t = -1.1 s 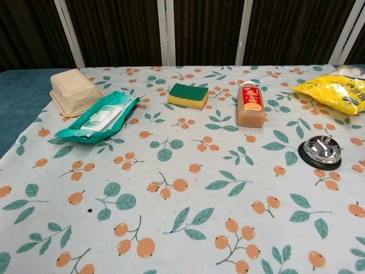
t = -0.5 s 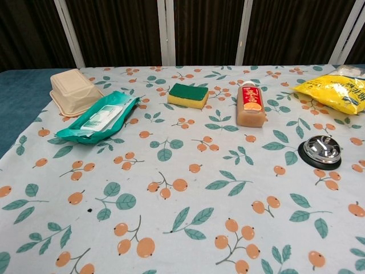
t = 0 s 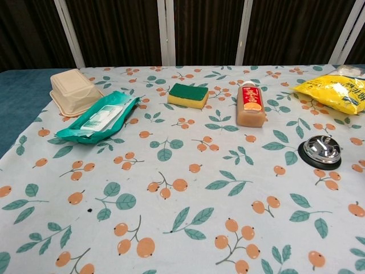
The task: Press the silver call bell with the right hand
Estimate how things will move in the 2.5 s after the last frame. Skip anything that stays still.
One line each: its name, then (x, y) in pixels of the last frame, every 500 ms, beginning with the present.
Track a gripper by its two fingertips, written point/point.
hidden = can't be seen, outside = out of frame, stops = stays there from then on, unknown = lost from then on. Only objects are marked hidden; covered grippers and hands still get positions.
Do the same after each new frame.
right gripper: outside (322, 92)/(324, 90) (297, 118)/(300, 116) (283, 117)/(285, 115) (301, 73)/(303, 71) outside

